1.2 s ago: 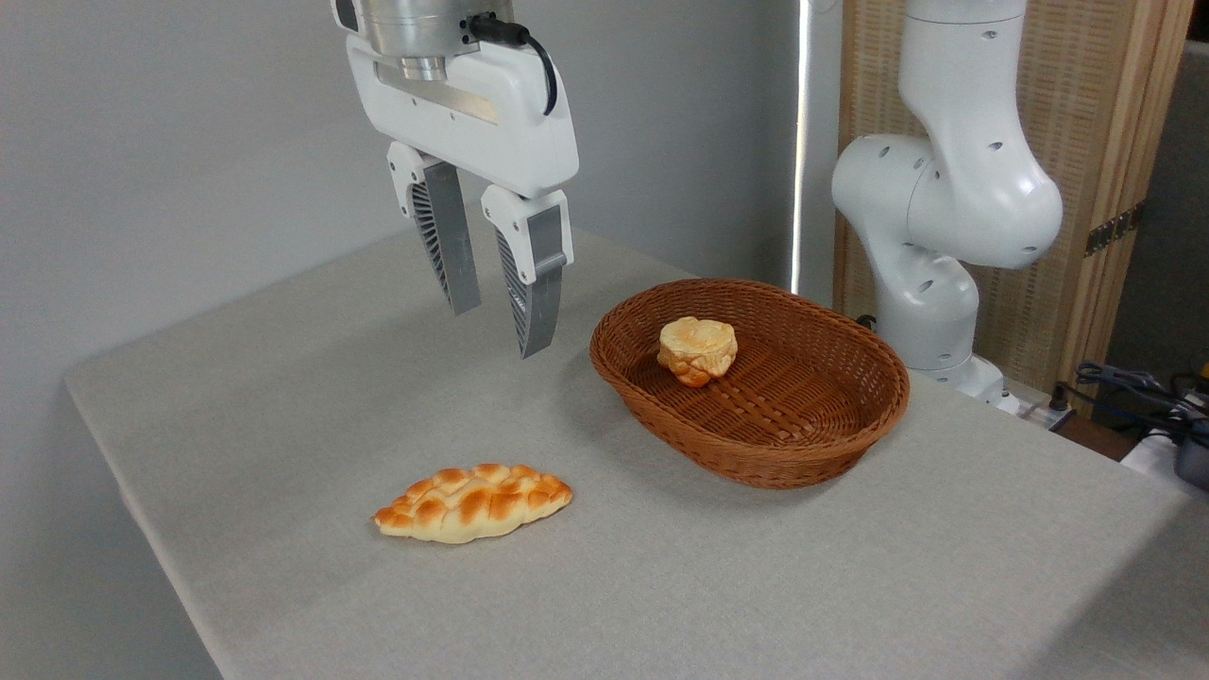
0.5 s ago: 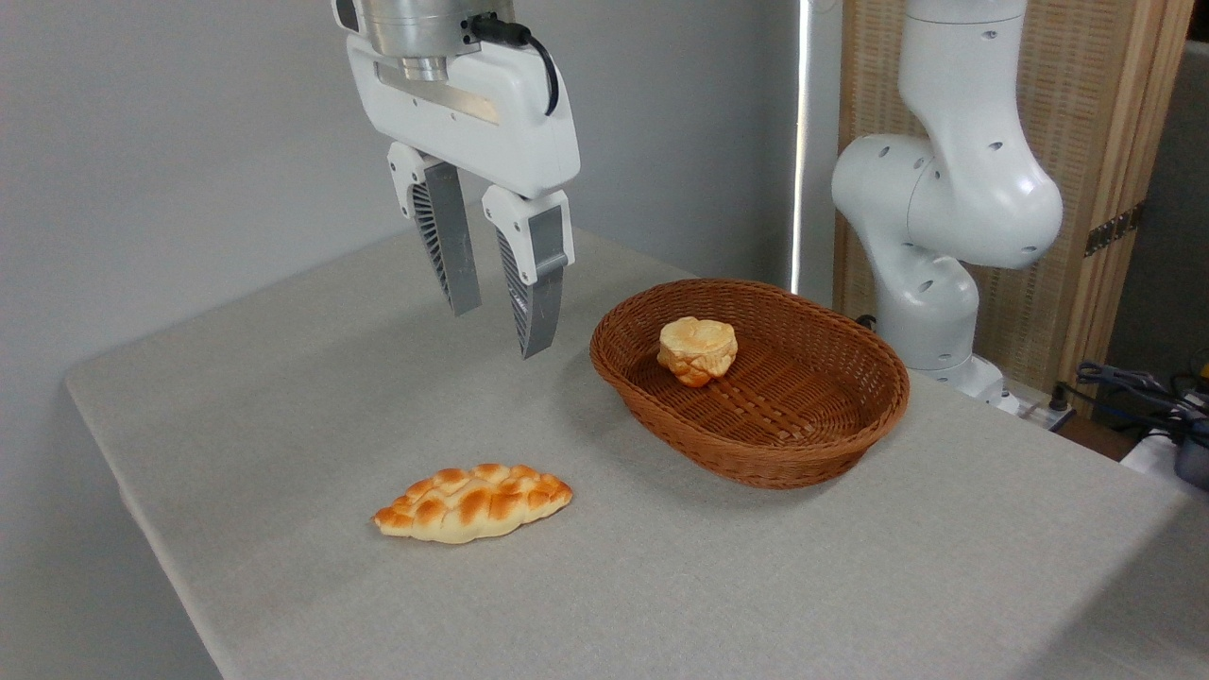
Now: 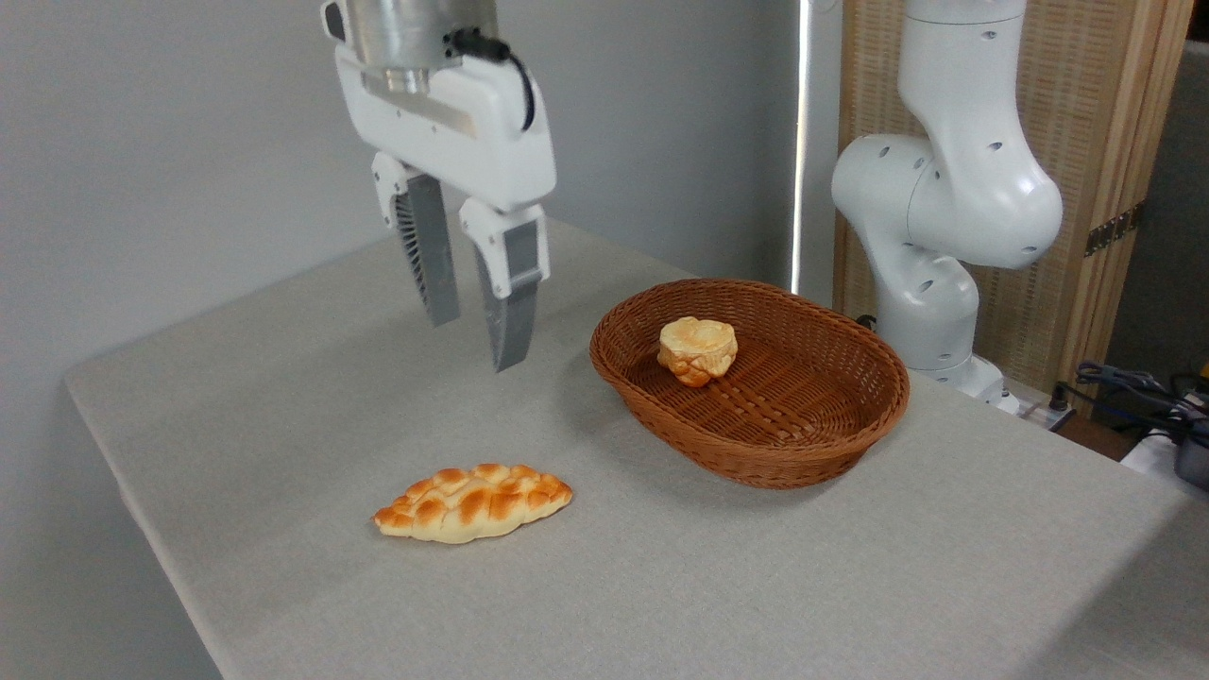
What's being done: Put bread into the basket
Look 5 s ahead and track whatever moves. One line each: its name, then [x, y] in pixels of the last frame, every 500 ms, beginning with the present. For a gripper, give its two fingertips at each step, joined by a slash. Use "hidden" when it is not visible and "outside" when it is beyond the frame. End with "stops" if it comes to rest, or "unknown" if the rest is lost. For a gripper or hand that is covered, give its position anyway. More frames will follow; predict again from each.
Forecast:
long braided bread loaf: [472, 502] [472, 502] [472, 502] [472, 499] [470, 489] [470, 480] [467, 426] [586, 362] [702, 332] [737, 370] [741, 370]
robot gripper: [444, 321]/[508, 366] [456, 381]/[505, 430] [469, 440]/[502, 493] [475, 474]/[499, 528] [472, 470]/[494, 522] [474, 471]/[490, 512] [473, 421]/[489, 444] [601, 356]/[620, 372] [718, 316]/[743, 334] [727, 331]/[768, 365] [733, 335]/[781, 383]

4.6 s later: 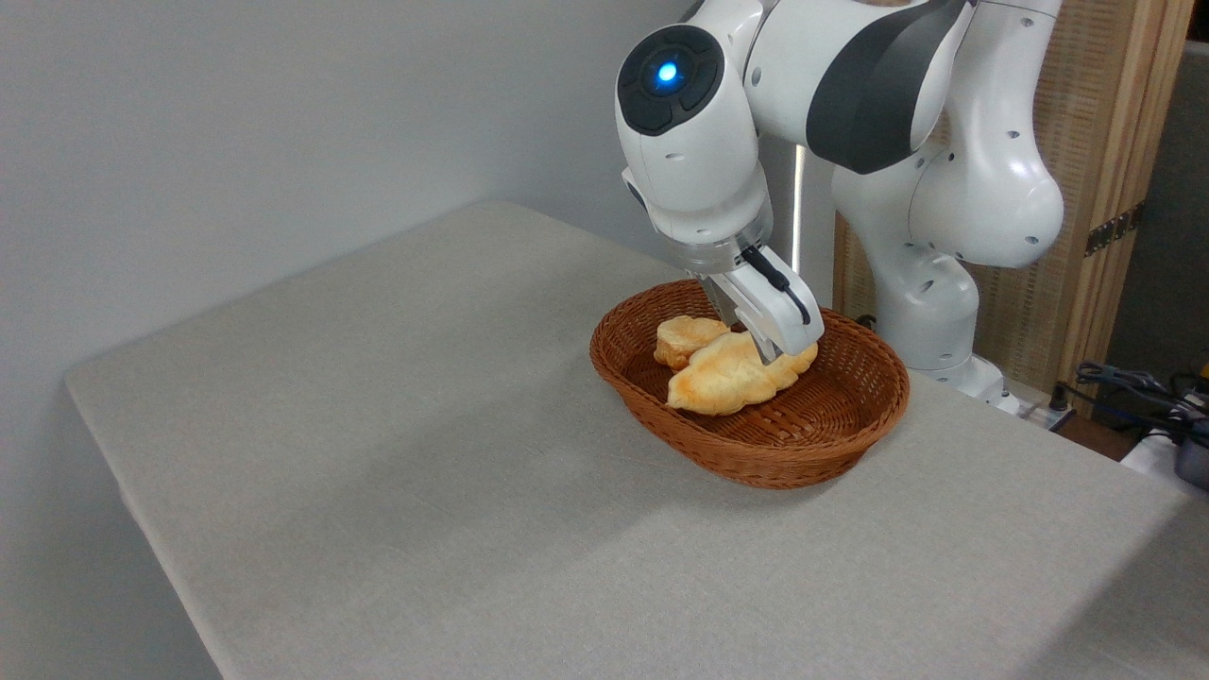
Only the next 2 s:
robot gripper: [725, 329]/[771, 368] [735, 336]/[784, 387] [564, 317]/[621, 364] [464, 319]/[534, 363] [447, 327]/[520, 369]

